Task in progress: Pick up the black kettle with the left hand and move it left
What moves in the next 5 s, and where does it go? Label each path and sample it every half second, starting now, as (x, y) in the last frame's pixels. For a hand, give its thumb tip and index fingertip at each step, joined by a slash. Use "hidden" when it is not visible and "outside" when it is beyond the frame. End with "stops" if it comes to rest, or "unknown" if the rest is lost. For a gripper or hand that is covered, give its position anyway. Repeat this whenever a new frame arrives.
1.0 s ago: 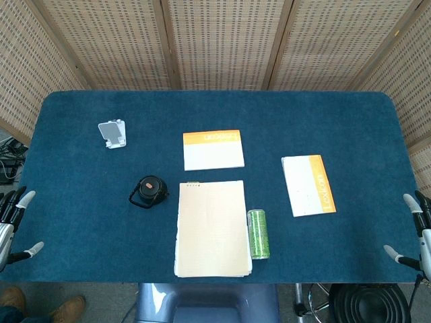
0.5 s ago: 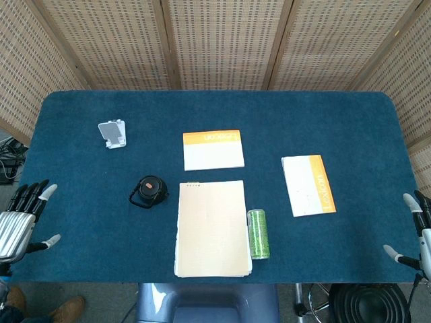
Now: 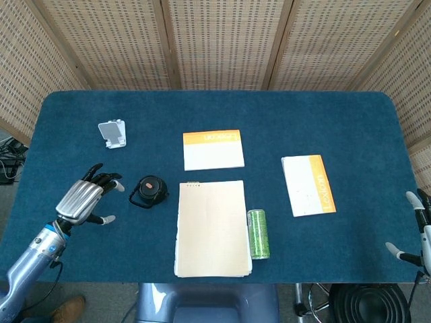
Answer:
black kettle: (151, 191) (151, 191) (151, 191) (151, 191) (151, 191) (151, 191) (151, 191) (146, 198) (134, 212) (125, 212) (122, 212)
left robot hand: (114, 217)/(123, 190) (131, 220)/(141, 196) (137, 222)/(145, 200) (139, 225)/(146, 203) (140, 228)/(147, 206) (140, 230)/(147, 210) (141, 231)/(145, 214) (136, 228)/(127, 218) (129, 223)/(116, 215) (131, 220)/(106, 214) (125, 208)/(102, 214)
right robot hand: (387, 244)/(407, 192) (386, 244)/(406, 192) (385, 244)/(405, 193) (384, 244)/(403, 193) (382, 244)/(400, 194) stops

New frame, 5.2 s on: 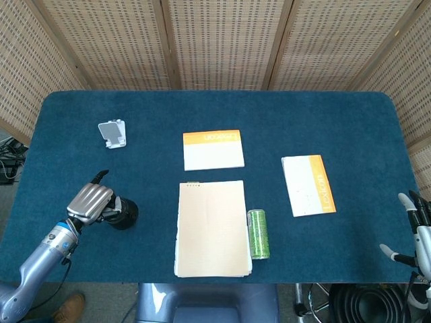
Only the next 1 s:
black kettle: (122, 213) (115, 209) (110, 211)

